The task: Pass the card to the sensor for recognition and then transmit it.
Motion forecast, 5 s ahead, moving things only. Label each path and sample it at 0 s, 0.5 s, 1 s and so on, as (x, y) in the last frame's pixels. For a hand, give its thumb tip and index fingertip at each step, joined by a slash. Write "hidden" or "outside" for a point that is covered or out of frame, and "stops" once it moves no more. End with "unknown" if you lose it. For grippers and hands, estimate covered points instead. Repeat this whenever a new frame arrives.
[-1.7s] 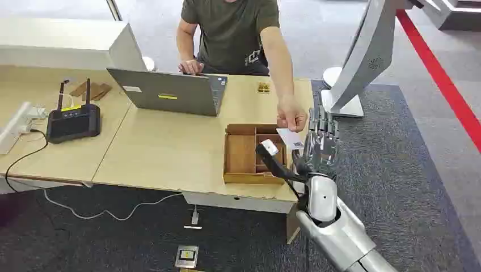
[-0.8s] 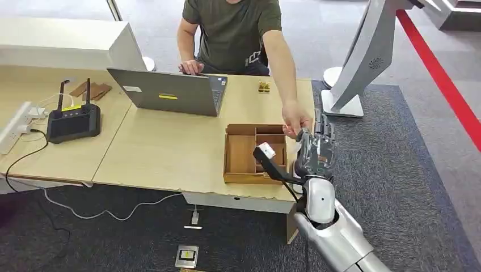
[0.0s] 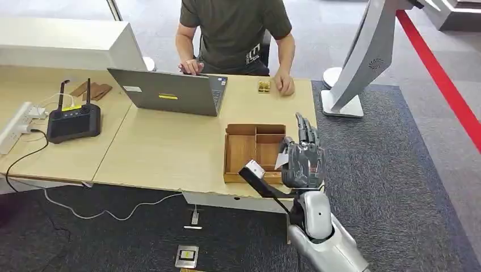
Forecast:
white card: (285, 159) (294, 167) (302, 174) (303, 177) (302, 180) (303, 182) (304, 183) hidden hidden hidden hidden
robot hand: (284, 156)/(286, 140) (293, 166)/(299, 150) (304, 175)/(309, 159) (306, 179)/(309, 164) (306, 183)/(308, 168) (305, 186)/(307, 172) (305, 188)/(306, 174) (298, 165)/(300, 149) (291, 142)/(293, 123) (284, 129)/(287, 109) (281, 132)/(284, 112)
human hand on the right: (277, 86)/(284, 93) (276, 87)/(283, 94) (276, 88)/(282, 94) (276, 88)/(282, 94) (277, 88)/(282, 94) (276, 88)/(282, 94) (277, 88)/(282, 95) (274, 82)/(278, 89) (271, 77)/(274, 83) (263, 85)/(270, 94) (262, 110)/(272, 121)

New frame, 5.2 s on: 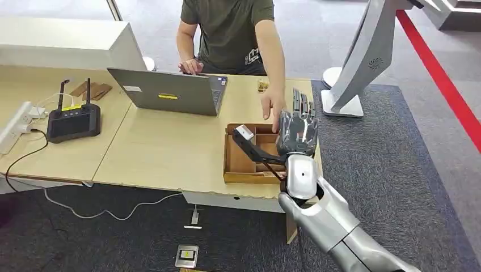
white card: hidden (277, 122) (275, 108) (274, 94) (272, 84) (269, 84) (267, 85) (270, 83) (275, 80) (279, 82) (280, 83)
robot hand: (280, 133)/(283, 113) (280, 135)/(287, 111) (271, 155)/(272, 123) (262, 174)/(257, 135) (252, 193)/(243, 150) (250, 207)/(246, 165) (256, 197)/(254, 156) (260, 188)/(259, 150) (262, 180)/(260, 147) (273, 180)/(273, 148) (279, 177)/(279, 146)
human hand on the right: (266, 118)/(275, 130) (268, 107)/(274, 120) (271, 98)/(276, 108) (273, 89)/(279, 95) (275, 81)/(280, 85) (273, 81)/(277, 85) (271, 81)/(276, 87) (274, 80)/(279, 85) (279, 77)/(284, 82) (285, 79)/(293, 81) (283, 75)/(291, 79)

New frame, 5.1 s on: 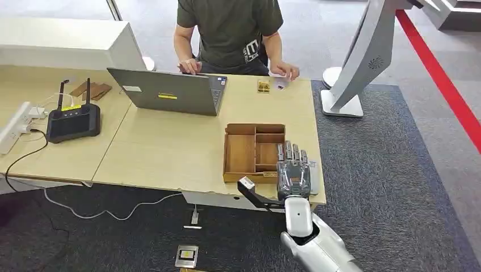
robot hand: (280, 177)/(280, 145) (279, 174)/(278, 141) (278, 176)/(278, 145) (271, 177)/(271, 146) (269, 178)/(269, 149) (268, 178)/(269, 153) (263, 177)/(265, 158) (262, 170)/(266, 156) (268, 155)/(273, 142) (274, 140)/(280, 128) (274, 133)/(282, 122)
human hand on the right: (283, 74)/(289, 79) (260, 77)/(267, 86) (259, 77)/(266, 86) (260, 77)/(266, 86) (260, 77)/(266, 86) (260, 77)/(266, 86) (260, 77)/(266, 86) (260, 76)/(266, 85) (261, 72)/(266, 80) (262, 68)/(266, 75) (271, 94)/(278, 99)

